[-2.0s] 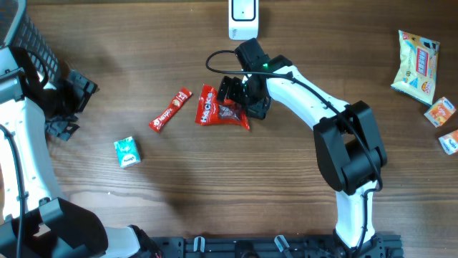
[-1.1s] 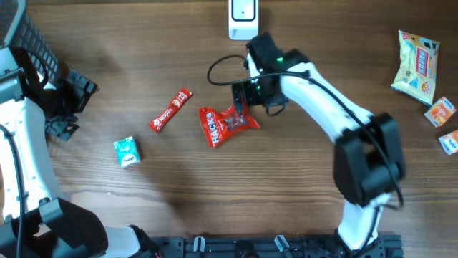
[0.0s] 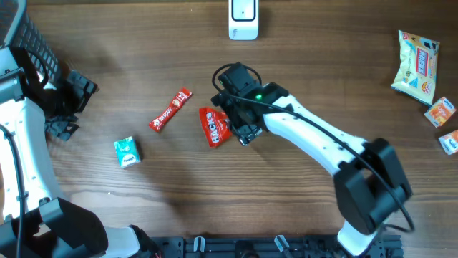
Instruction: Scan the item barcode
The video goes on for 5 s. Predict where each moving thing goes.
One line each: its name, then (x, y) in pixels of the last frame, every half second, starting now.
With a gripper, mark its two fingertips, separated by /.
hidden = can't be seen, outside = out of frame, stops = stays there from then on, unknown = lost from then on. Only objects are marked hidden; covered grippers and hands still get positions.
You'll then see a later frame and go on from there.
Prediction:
red candy bag: (227, 123) (227, 121) (227, 118) (227, 110) (219, 112) (219, 126) (216, 124) (213, 123) (212, 122) (212, 122) (214, 114)
robot's right gripper: (219, 105)/(238, 133) (227, 113)/(239, 133) (225, 116)/(228, 119) (226, 105)/(229, 107) (216, 114)/(218, 116) (212, 117)/(230, 129) (243, 109)/(272, 115) (199, 135)/(222, 105) (195, 152)/(209, 122) (204, 140)/(220, 112) (215, 125)/(220, 118)

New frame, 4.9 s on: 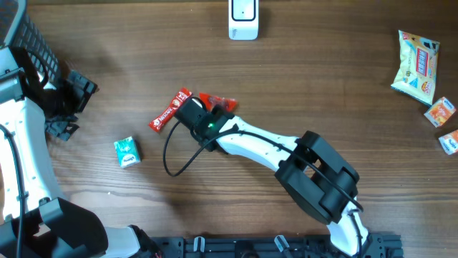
red candy bag: (214, 115) (214, 105) (224, 106) (234, 107) (213, 129) (203, 140) stops
robot's left gripper: (78, 124)/(97, 91) (78, 124)/(97, 91) (78, 124)/(97, 91) (78, 124)/(97, 91) (78, 124)/(97, 91) (78, 124)/(97, 91) (78, 124)/(97, 91) (77, 120)/(95, 87) (158, 115)/(183, 91) (207, 135)/(240, 120) (207, 140)/(233, 130)
robot's right gripper: (214, 128)/(223, 115) (214, 117)/(217, 115) (226, 82)/(229, 81) (227, 108)/(228, 110) (231, 114)/(247, 131) (253, 105)/(278, 114) (243, 109)/(268, 114) (282, 89)/(305, 103) (288, 88)/(313, 101) (306, 83)/(330, 99) (306, 84)/(330, 99)

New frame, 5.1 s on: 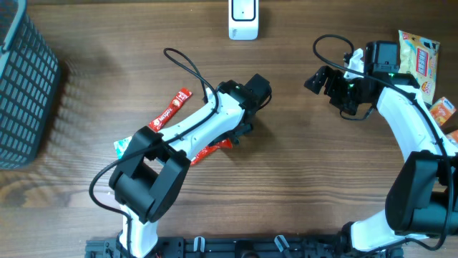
red candy bag: (203, 140) (208, 136) (221, 123) (235, 108) (234, 115) (223, 118) (210, 121) (205, 122) (205, 122) (206, 124) (211, 127)
robot's left gripper: (209, 137)/(234, 128) (219, 135)/(219, 135) (241, 124)/(242, 124) (239, 89)/(239, 88) (235, 114)/(235, 114) (196, 130)/(198, 127) (168, 145)/(182, 126) (136, 125)/(156, 105) (115, 133)/(143, 109) stops
robot's right gripper: (306, 84)/(330, 100) (306, 86)/(330, 100) (306, 86)/(330, 100) (306, 87)/(330, 102) (306, 87)/(330, 102) (306, 89)/(330, 104) (305, 89)/(329, 104) (257, 106)/(257, 106) (193, 116)/(193, 116) (191, 126)/(191, 126) (189, 129)/(189, 129)

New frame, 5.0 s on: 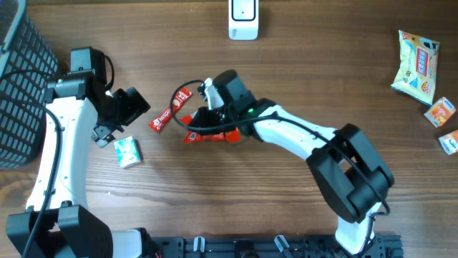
red candy bag: (211, 127) (210, 129) (210, 129) (215, 124) (216, 123) (216, 123) (216, 123) (216, 123) (216, 123) (214, 124) (202, 128)
robot's left gripper: (115, 136)/(144, 111) (115, 137)/(144, 112) (115, 137)/(144, 112) (115, 137)/(144, 113) (115, 138)/(144, 114) (114, 132)/(143, 107) (120, 129)/(148, 105) (143, 131)/(172, 112) (144, 135)/(173, 117) stops
robot's right gripper: (189, 129)/(189, 129) (191, 142)/(191, 142) (191, 116)/(192, 116) (205, 113)/(206, 113) (218, 92)/(237, 92) (254, 99)/(283, 98) (246, 97)/(273, 98) (245, 95)/(271, 99) (232, 109)/(255, 114) (216, 111)/(236, 118) (214, 130)/(221, 132)

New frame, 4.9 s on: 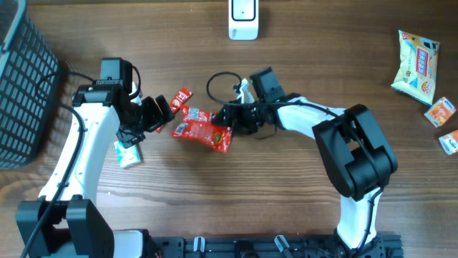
red candy bag: (204, 128) (194, 127) (215, 123) (215, 123) (216, 123) (222, 124) (226, 126) (231, 127) (235, 129) stops
robot's left gripper: (143, 137)/(172, 118) (143, 138)/(172, 118) (143, 139)/(172, 120) (153, 137)/(180, 117) (176, 126)/(197, 109) (198, 117)/(217, 103) (203, 120)/(222, 106) (203, 122)/(223, 107) (211, 125)/(233, 111) (221, 130)/(242, 119) (227, 130)/(230, 128)
robot's right gripper: (214, 125)/(224, 130) (219, 133)/(219, 133) (254, 54)/(254, 54) (233, 65)/(265, 65) (273, 51)/(299, 62) (272, 55)/(297, 64) (271, 59)/(297, 67) (271, 105)/(280, 109) (246, 126)/(246, 126) (241, 124)/(241, 124) (240, 122)/(240, 122)

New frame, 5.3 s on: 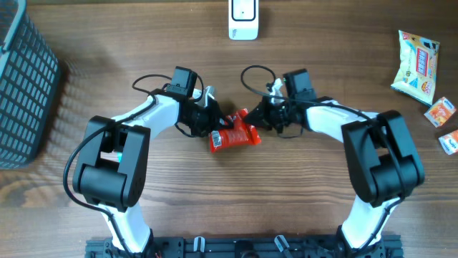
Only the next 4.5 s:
red candy bag: (234, 132) (229, 110) (228, 46) hidden hidden (229, 9) (258, 12) (282, 44) (293, 92) (304, 140)
robot's left gripper: (228, 128)/(231, 127) (222, 102)/(225, 101) (223, 34)/(226, 33) outside (251, 7)/(253, 9) outside (257, 13)/(260, 14) (285, 84)/(288, 84) (313, 137)/(323, 139) (280, 103)/(309, 100)
robot's right gripper: (246, 119)/(247, 119) (277, 109)/(277, 110) (281, 111)/(281, 111) (292, 119)/(292, 119) (293, 133)/(293, 133) (293, 134)/(293, 134) (315, 121)/(315, 121) (379, 101)/(379, 101) (375, 104)/(379, 106) (360, 104)/(379, 118)

